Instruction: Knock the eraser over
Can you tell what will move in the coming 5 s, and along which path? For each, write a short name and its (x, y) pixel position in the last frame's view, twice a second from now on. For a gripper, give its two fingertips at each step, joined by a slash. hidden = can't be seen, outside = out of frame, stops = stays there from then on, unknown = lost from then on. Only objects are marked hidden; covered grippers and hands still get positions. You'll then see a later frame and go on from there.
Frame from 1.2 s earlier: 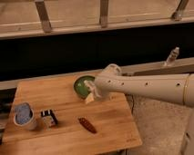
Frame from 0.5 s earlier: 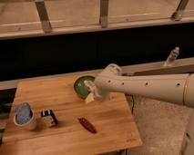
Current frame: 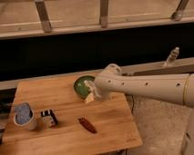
black and white eraser: (49, 118) (49, 118) (49, 118) (49, 118) (49, 118) (49, 118) (49, 118) (49, 118) (49, 118) (50, 115) (52, 111)
robot's right gripper: (87, 103)/(106, 98) (87, 103)/(106, 98) (87, 103)/(106, 98) (75, 101)/(94, 95) (71, 102)/(90, 95) (69, 104)/(88, 96) (57, 116)/(76, 104) (42, 125)/(61, 109) (40, 130)/(58, 114) (43, 121)/(60, 107) (50, 102)/(69, 94)

